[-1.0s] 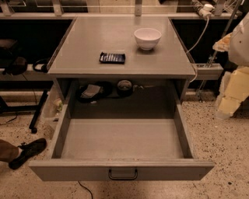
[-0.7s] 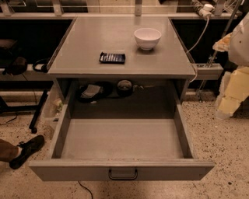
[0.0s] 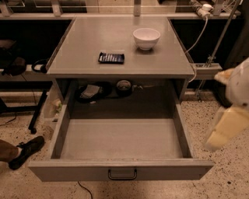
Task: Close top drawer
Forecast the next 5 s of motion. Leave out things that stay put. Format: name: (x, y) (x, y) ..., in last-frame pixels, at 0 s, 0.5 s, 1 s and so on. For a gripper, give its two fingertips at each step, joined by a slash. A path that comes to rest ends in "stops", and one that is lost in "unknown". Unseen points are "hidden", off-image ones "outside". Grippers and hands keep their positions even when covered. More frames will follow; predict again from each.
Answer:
grey drawer with black handle: (122, 127) (122, 127) (122, 127) (122, 127) (122, 127) (122, 127) (122, 127) (122, 122) (122, 116) (122, 106) (122, 97)
robot gripper with tan fingers: (209, 148)/(216, 77) (190, 163)/(201, 122) (181, 171)/(185, 160) (182, 170)/(182, 166) (182, 171)/(182, 166) (175, 177)/(176, 172) (168, 179)/(169, 174) (160, 172)/(160, 168) (152, 161)/(153, 156) (145, 162)/(149, 138) (138, 164)/(145, 120)

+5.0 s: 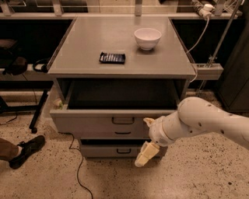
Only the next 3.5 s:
grey drawer with black handle: (122, 97) (122, 95) (122, 94) (122, 93) (122, 92) (122, 88) (122, 86) (122, 85)
robot gripper with tan fingers: (138, 164)/(145, 120) (139, 157)/(146, 118) (139, 151)/(147, 115) (142, 140)/(148, 113) (147, 120)/(149, 113) (149, 118)/(153, 106) (151, 124)/(160, 100) (152, 130)/(164, 96)

